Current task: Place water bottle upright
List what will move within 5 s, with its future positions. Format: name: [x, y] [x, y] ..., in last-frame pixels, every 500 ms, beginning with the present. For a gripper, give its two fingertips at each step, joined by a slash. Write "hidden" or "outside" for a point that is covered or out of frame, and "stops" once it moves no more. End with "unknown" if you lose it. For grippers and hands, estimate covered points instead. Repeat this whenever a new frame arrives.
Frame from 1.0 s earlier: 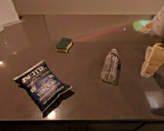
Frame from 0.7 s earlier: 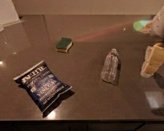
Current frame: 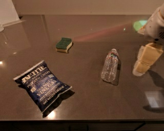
clear plastic water bottle: [110, 66] [110, 66] [110, 66] [110, 66] [110, 66] [110, 66] [110, 66] [111, 65] [113, 61] [112, 51] [111, 41]
robot gripper: [136, 75]/[138, 32] [116, 69]/[133, 35] [106, 65]/[132, 39] [99, 63]/[133, 44] [96, 62]/[135, 50] [94, 60]/[134, 57] [96, 61]/[128, 63] [103, 62]/[121, 63] [105, 59]/[120, 59] [104, 50]/[119, 48] [102, 40]/[114, 37]

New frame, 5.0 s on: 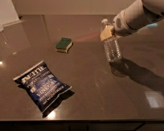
clear plastic water bottle: [111, 41] [109, 38] [107, 37] [112, 40] [114, 41] [115, 42] [114, 43] [114, 44] [115, 44] [115, 45] [115, 46]
robot gripper: [102, 40]/[114, 37] [100, 36]/[111, 31] [100, 35]/[110, 30] [105, 39]/[116, 33] [107, 43]/[119, 35] [107, 45]/[120, 35] [107, 46]/[120, 36] [107, 46]/[120, 36] [107, 46]/[120, 37] [108, 46]/[121, 38] [108, 47]/[121, 39]

